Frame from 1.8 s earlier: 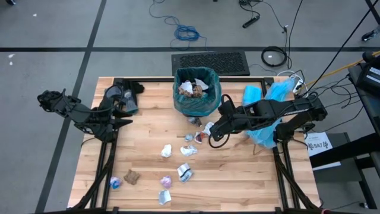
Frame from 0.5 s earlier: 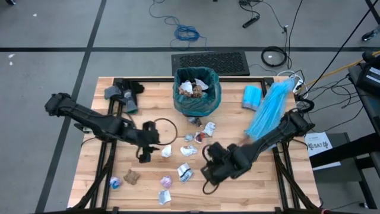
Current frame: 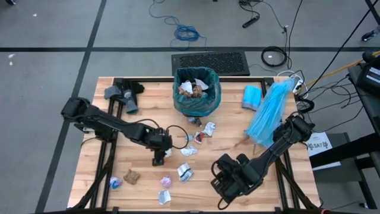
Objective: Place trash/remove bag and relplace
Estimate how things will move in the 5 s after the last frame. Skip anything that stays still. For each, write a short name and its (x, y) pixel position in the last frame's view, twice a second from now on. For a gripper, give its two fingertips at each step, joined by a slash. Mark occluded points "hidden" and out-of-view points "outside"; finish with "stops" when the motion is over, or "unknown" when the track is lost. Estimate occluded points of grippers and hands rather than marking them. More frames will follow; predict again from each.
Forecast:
white crumpled paper: (167, 151) hidden hidden (185, 99) (192, 72) (199, 87) stops
robot's left gripper: (166, 148)/(166, 154) (168, 150)/(168, 151) (179, 136)/(179, 136) (187, 103)/(187, 103) (193, 76)/(193, 76) (198, 77)/(201, 80) (196, 81)/(198, 85) (178, 117)/(181, 123) (183, 132)/(186, 139) (186, 132)/(189, 137) (190, 135)/(192, 139)
robot's right gripper: (220, 173)/(225, 169) (231, 169)/(236, 164) (232, 171)/(235, 165) (231, 167)/(234, 162) (228, 157)/(231, 153) (226, 155)/(229, 152) (224, 156)/(228, 153) (223, 158)/(225, 154) stops

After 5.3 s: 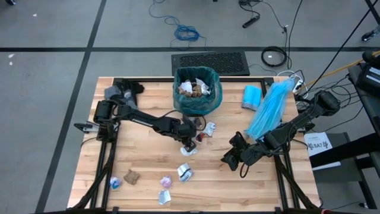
small light blue paper ball: hidden hidden (179, 86) (189, 79) (196, 78) (196, 81) stops
robot's left gripper: (189, 138)/(190, 138) (180, 136)/(181, 137) (174, 97)/(175, 97) (191, 71)/(192, 72) (196, 69)/(200, 74) (182, 74)/(186, 78) (150, 118)/(154, 121) (134, 155)/(139, 156) (128, 175)/(133, 178) (130, 175)/(134, 179) (136, 177)/(137, 178)
robot's right gripper: (221, 160)/(224, 156) (221, 160)/(224, 156) (221, 160)/(224, 156) (220, 155)/(223, 152) (219, 151)/(222, 149) (219, 152)/(222, 149) (220, 157)/(223, 153) (220, 157)/(222, 153) (221, 159)/(223, 155) stops

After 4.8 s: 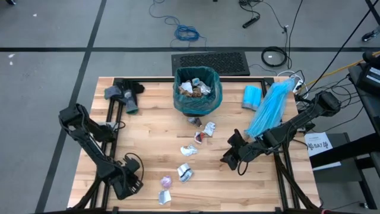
brown crumpled paper: hidden hidden hidden (175, 111) (182, 85) (196, 80) (195, 83) (191, 88) stops
robot's left gripper: (133, 176)/(137, 180) (137, 170)/(137, 170) (152, 143)/(152, 143) (175, 107)/(175, 107) (181, 84)/(181, 84) (194, 76)/(196, 79) (191, 76)/(194, 79) (185, 78)/(189, 81) (160, 83)/(164, 88) (140, 121)/(143, 128) (129, 155)/(135, 160)
robot's right gripper: (221, 160)/(223, 156) (219, 160)/(221, 157) (219, 160)/(221, 156) (219, 160)/(221, 156) (218, 158)/(221, 155) (217, 151)/(220, 149) (217, 151)/(220, 148) (217, 151)/(220, 149) (217, 152)/(220, 149) stops

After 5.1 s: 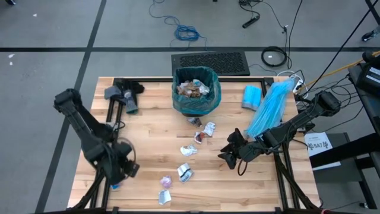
blue and lilac paper ball: (115, 182) hidden hidden hidden hidden hidden hidden (188, 75) (190, 78) (190, 83) (190, 83)
robot's left gripper: (127, 163)/(134, 167) (122, 180)/(129, 184) (112, 182)/(118, 187) (113, 182)/(116, 185) (125, 179)/(125, 179) (155, 158)/(155, 158) (179, 102)/(179, 102) (184, 72)/(185, 73) (188, 70)/(191, 74) (177, 82)/(181, 88) (160, 130)/(165, 136)
robot's right gripper: (218, 155)/(220, 151) (219, 159)/(221, 155) (219, 159)/(221, 155) (219, 159)/(221, 155) (219, 159)/(221, 155) (219, 159)/(221, 155) (217, 157)/(219, 153) (216, 151)/(218, 148) stops

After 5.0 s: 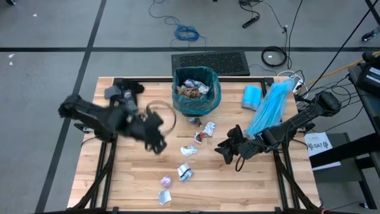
pink paper ball: (166, 181) hidden hidden hidden (156, 140) (163, 119) (178, 92) (189, 85) stops
robot's left gripper: (160, 130)/(165, 136) (166, 168)/(171, 173) (166, 177)/(171, 182) (166, 178)/(168, 181) (159, 158)/(159, 158) (158, 115)/(158, 115) (179, 89)/(179, 89) (189, 73)/(191, 74) (185, 71)/(188, 75) (162, 88)/(166, 91) (154, 135)/(159, 138)
robot's right gripper: (215, 149)/(218, 145) (216, 155)/(218, 151) (217, 157)/(219, 153) (217, 157)/(219, 153) (217, 157)/(219, 153) (217, 157)/(219, 153) (215, 150)/(218, 147) (214, 142)/(217, 140) (214, 141)/(217, 139) (214, 142)/(218, 139) (215, 147)/(218, 144)

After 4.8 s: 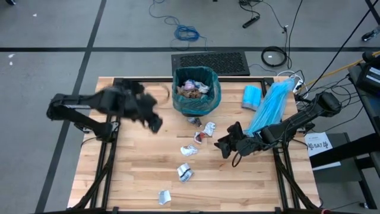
pale blue paper scrap: (164, 197) (164, 197) (164, 197) hidden hidden (154, 162) (166, 135) (180, 100) (196, 86) (200, 87) (201, 95)
robot's left gripper: (158, 113)/(162, 117) (155, 163)/(160, 165) (166, 191)/(171, 193) (158, 195)/(164, 196) (156, 194)/(156, 195) (151, 171)/(151, 171) (157, 128)/(157, 128) (178, 99)/(178, 99) (198, 82)/(198, 82) (195, 73)/(198, 75) (190, 76)/(193, 79)
robot's right gripper: (214, 143)/(218, 140) (215, 148)/(218, 144) (216, 151)/(218, 147) (216, 153)/(219, 149) (217, 153)/(219, 149) (217, 153)/(219, 149) (216, 150)/(218, 146) (215, 143)/(218, 140) (214, 140)/(217, 138) stops

